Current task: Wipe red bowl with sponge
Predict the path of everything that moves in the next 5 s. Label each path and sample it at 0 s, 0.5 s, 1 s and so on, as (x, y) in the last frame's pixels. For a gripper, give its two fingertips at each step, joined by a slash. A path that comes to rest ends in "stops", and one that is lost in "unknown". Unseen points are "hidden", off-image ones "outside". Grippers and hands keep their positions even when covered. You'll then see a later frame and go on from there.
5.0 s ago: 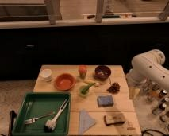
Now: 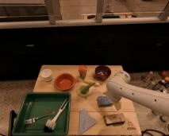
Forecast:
robot's right gripper: (118, 110)/(105, 95) (118, 110)/(104, 96) (118, 109)/(103, 97) (118, 108)/(102, 97) (118, 108)/(102, 97) (116, 109)/(103, 95) (115, 109)/(104, 94) (112, 109)/(102, 95) (111, 109)/(103, 97) (108, 104)/(106, 101) (108, 103)/(107, 102)

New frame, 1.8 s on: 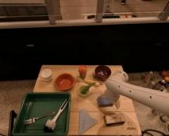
blue sponge: (105, 101) (105, 101) (105, 101) (106, 102) (106, 102) (107, 103) (107, 103) (105, 102) (102, 100) (99, 98) (96, 95)
robot's right gripper: (118, 108)/(102, 97) (117, 109)/(103, 96) (115, 109)/(104, 94) (113, 109)/(102, 94) (112, 110)/(102, 95) (109, 106)/(105, 100) (108, 103)/(107, 102) (108, 101)/(107, 100) (108, 99)/(107, 98) (107, 96)/(106, 96) (104, 94)/(104, 93)

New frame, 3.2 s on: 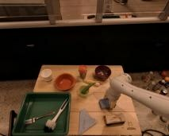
blue sponge: (107, 103) (104, 101) (101, 99) (98, 97) (95, 95) (92, 92) (89, 90) (86, 88) (82, 86) (79, 84) (76, 82)
robot's right gripper: (108, 103)/(107, 102) (108, 100)/(107, 99) (108, 98)/(107, 97) (106, 95)/(106, 95) (102, 93)/(101, 92) (100, 91)/(99, 90) (94, 89)/(93, 88) (88, 87)/(87, 86) (82, 85)/(81, 84) (78, 83)/(77, 82) (75, 82)/(74, 81)

